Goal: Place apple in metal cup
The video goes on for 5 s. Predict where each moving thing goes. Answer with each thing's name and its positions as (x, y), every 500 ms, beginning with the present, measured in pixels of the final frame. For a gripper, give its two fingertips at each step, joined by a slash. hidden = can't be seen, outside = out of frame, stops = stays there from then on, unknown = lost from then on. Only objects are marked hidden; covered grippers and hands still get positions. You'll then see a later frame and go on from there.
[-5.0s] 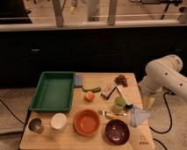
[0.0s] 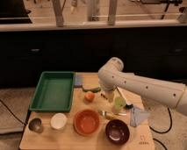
robot's right gripper: (110, 102)/(101, 85) (108, 101)/(98, 84) (107, 100)/(97, 84) (106, 99)/(95, 83) (105, 98)/(94, 83) (104, 98)/(93, 83) (102, 97)/(91, 83) (100, 97)/(89, 83) (99, 97)/(87, 83) (98, 98)/(86, 84) (99, 99)/(87, 86)

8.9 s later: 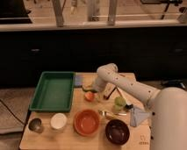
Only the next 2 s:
robot's right gripper: (100, 101)/(87, 89) (98, 100)/(87, 91) (99, 101)/(85, 90) (98, 101)/(84, 91) (94, 99)/(87, 95)

